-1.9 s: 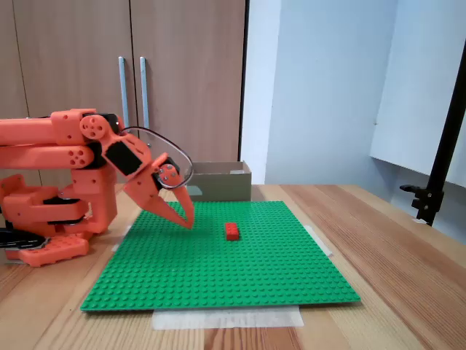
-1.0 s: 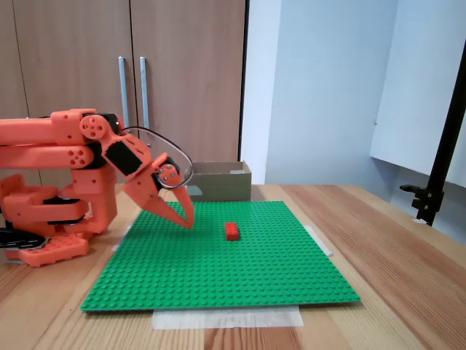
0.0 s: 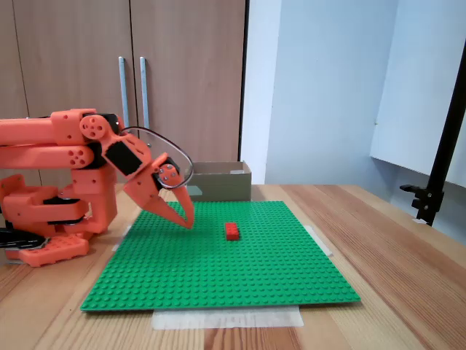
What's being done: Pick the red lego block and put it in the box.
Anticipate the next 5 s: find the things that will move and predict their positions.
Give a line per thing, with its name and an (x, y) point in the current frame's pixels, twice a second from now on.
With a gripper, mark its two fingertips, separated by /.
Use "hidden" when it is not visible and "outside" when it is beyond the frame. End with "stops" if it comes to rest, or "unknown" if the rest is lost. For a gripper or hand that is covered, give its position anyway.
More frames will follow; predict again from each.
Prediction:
gripper: (185, 243)/(185, 243) (185, 243)/(185, 243) (185, 243)/(185, 243) (185, 243)/(185, 243) (185, 236)/(185, 236) (193, 213)/(193, 213) (213, 198)/(213, 198) (221, 205)/(233, 203) (221, 221)/(251, 220) (224, 232)/(255, 230) (223, 238)/(253, 236)

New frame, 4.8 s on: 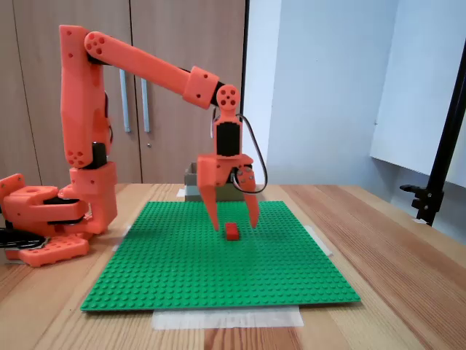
red lego block: (232, 231) (232, 231) (231, 231) (231, 231) (231, 219) (231, 188) (229, 158) (219, 138) (215, 140) (216, 147) (217, 153)
gripper: (222, 236)/(254, 234) (225, 240)/(251, 238) (229, 241)/(246, 239) (228, 242)/(240, 241) (225, 238)/(234, 238) (233, 203)/(241, 201) (230, 166)/(237, 164) (223, 143)/(228, 140) (215, 145)/(220, 143) (216, 151)/(220, 149) (217, 158)/(222, 156)

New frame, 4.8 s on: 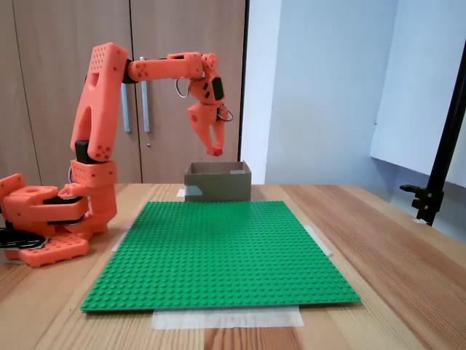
gripper: (216, 156)/(221, 154) (218, 161)/(223, 158) (217, 161)/(222, 159) (216, 162)/(222, 159) (217, 163)/(225, 159) (218, 153)/(220, 151) (219, 155)/(219, 155) (216, 181)/(216, 181) (199, 213)/(199, 213) (191, 231)/(191, 231) (187, 238)/(187, 238)

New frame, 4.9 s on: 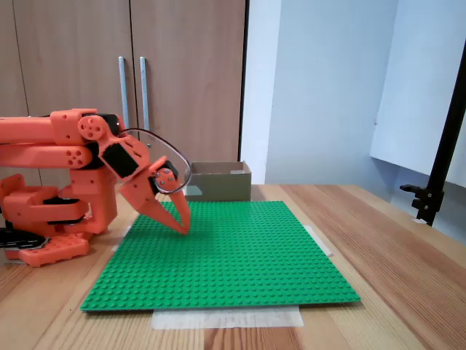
gripper: (187, 239)/(187, 239) (186, 239)/(186, 239) (181, 246)/(181, 246) stops

